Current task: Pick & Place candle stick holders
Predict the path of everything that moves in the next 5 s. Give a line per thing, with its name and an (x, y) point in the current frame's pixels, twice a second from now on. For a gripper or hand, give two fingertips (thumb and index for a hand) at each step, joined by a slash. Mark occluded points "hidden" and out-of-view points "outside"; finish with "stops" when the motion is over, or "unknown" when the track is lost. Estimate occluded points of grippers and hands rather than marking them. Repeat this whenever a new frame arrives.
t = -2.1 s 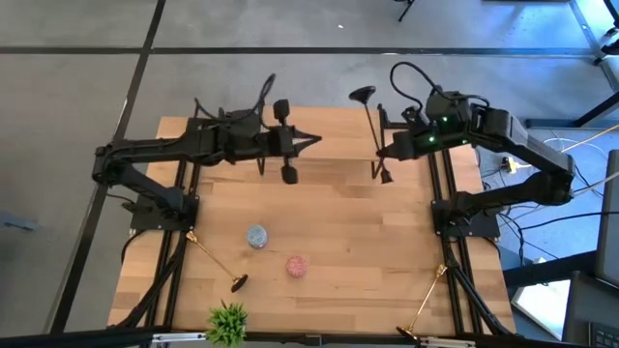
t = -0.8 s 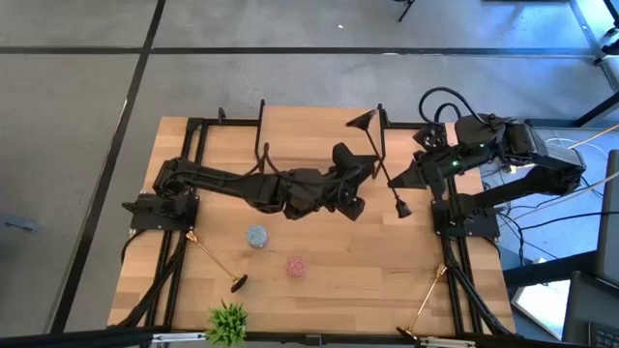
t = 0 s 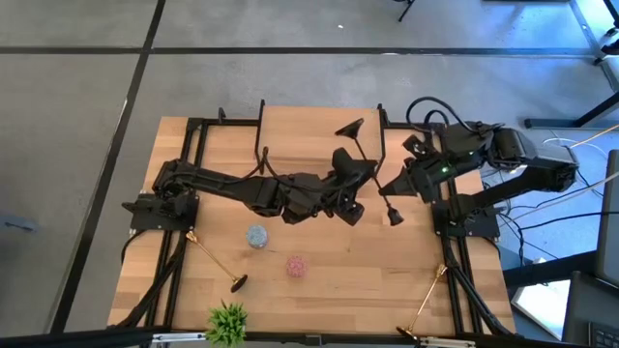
black candlestick holder: (370, 171) (367, 171) (369, 169) (374, 153) (368, 119) (356, 94) (346, 93) (346, 96) (350, 100) (366, 102) (369, 102)
robot's left gripper: (377, 163)/(374, 171) (370, 158)/(370, 162) (364, 156)/(364, 157) (377, 152)/(378, 153) (375, 121)/(376, 121) (360, 97)/(361, 97) (352, 99)/(352, 100) (348, 101)/(348, 101) (356, 105)/(356, 106) (375, 109)/(375, 110) (374, 108)/(374, 108)
robot's right gripper: (379, 194)/(379, 194) (377, 195)/(377, 194) (387, 160)/(385, 156) (411, 151)/(408, 144) (409, 202)/(408, 198) (407, 203)/(407, 201) (380, 197)/(380, 196) (356, 204)/(356, 203) (364, 195)/(364, 193) (380, 184)/(380, 183) (391, 173)/(391, 172)

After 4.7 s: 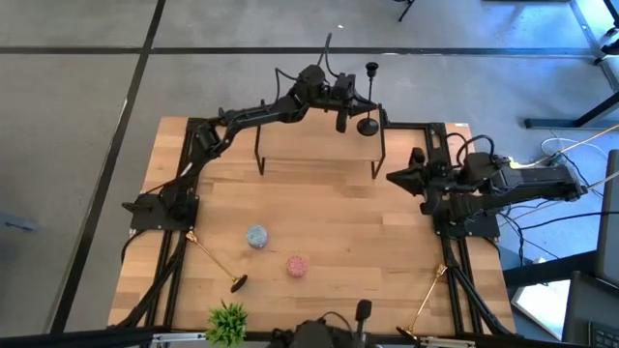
robot's left gripper: (376, 107)/(376, 107) (375, 112)/(375, 112) (373, 109)/(373, 109) (372, 112)/(372, 113) (373, 116)/(373, 117) (374, 114)/(374, 118) (371, 116)/(371, 121) (364, 113)/(364, 117) (348, 127)/(348, 131) (336, 130)/(336, 134) (328, 151)/(327, 155)

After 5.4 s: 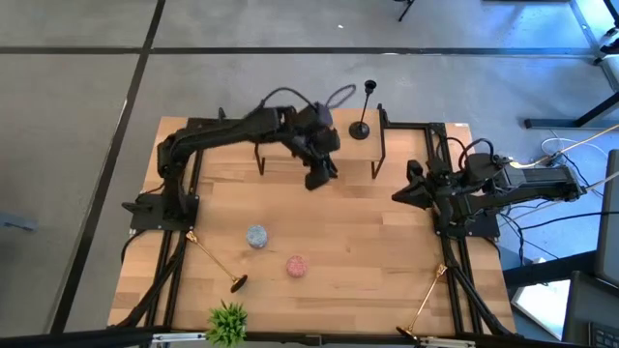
robot's left gripper: (337, 175)/(337, 180) (339, 203)/(340, 208) (338, 201)/(341, 207) (309, 213)/(312, 219) (286, 221)/(289, 224) (251, 193)/(254, 194) (244, 190)/(245, 192) (230, 202)/(231, 210) (235, 205)/(235, 221) (246, 221)/(245, 239) (250, 221)/(249, 239)
robot's right gripper: (392, 200)/(392, 199) (395, 207)/(394, 206) (393, 210)/(392, 209) (386, 210)/(386, 209) (377, 212)/(377, 211) (375, 209)/(375, 208) (373, 199)/(373, 198) (371, 187)/(371, 186) (363, 194)/(364, 193) (360, 197)/(361, 196) (360, 198)/(361, 197)

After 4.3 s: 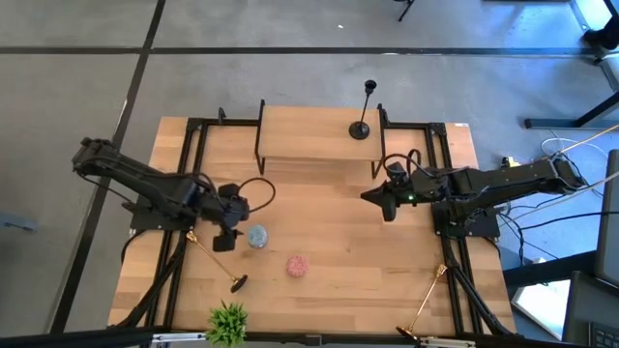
robot's left gripper: (244, 217)/(243, 234) (250, 223)/(248, 241) (252, 222)/(251, 240) (256, 223)/(254, 241) (255, 225)/(254, 244) (255, 223)/(254, 245) (256, 223)/(254, 246) (257, 225)/(256, 246) (260, 225)/(258, 247) stops

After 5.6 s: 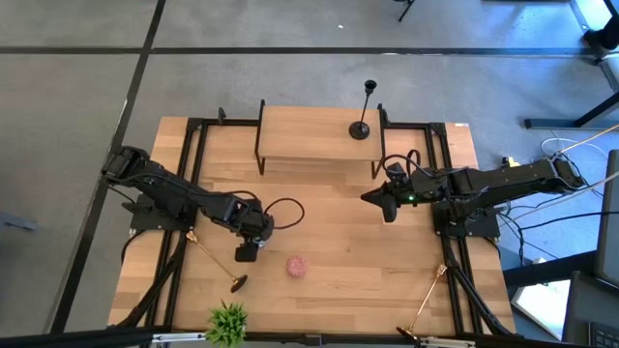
blue patterned tin lid: (256, 235) hidden (289, 183) (298, 170) (312, 148) (327, 127) (325, 124) (322, 127) stops
human hand: outside outside outside outside outside (297, 345)/(293, 335) (295, 339)/(291, 328) (294, 340)/(290, 328) (297, 339)/(290, 327) stops
robot's left gripper: (259, 228)/(258, 246) (265, 219)/(263, 238) (281, 196)/(281, 215) (299, 141)/(304, 157) (330, 130)/(336, 145) (326, 123)/(332, 138) (324, 118)/(329, 133) (323, 125)/(328, 139) (320, 124)/(325, 140) stops
robot's right gripper: (361, 198)/(361, 197) (360, 196)/(361, 196) (360, 197)/(360, 196) (360, 203)/(360, 203) (364, 214)/(364, 213) (380, 205)/(380, 204) (383, 198)/(383, 197) stops

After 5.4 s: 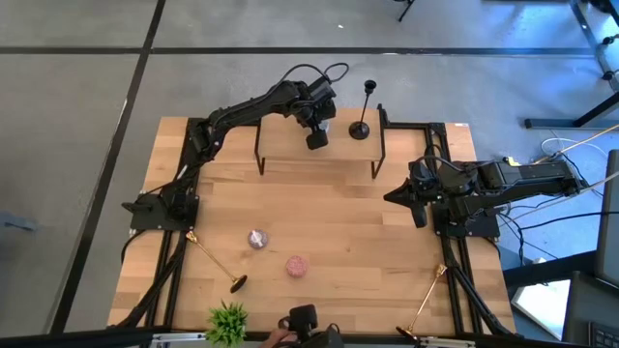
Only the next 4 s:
human hand: (296, 336)/(286, 323) (293, 339)/(284, 324) (298, 343)/(285, 328) (288, 337)/(275, 322) (279, 331)/(265, 316) (264, 330)/(252, 307) (254, 324)/(246, 300) outside outside
robot's left gripper: (317, 120)/(322, 138) (316, 122)/(320, 139) (316, 124)/(320, 142) (313, 119)/(318, 141) (302, 114)/(307, 136) (289, 101)/(299, 122) (294, 82)/(308, 100) (323, 87)/(328, 102) (323, 144)/(322, 158)

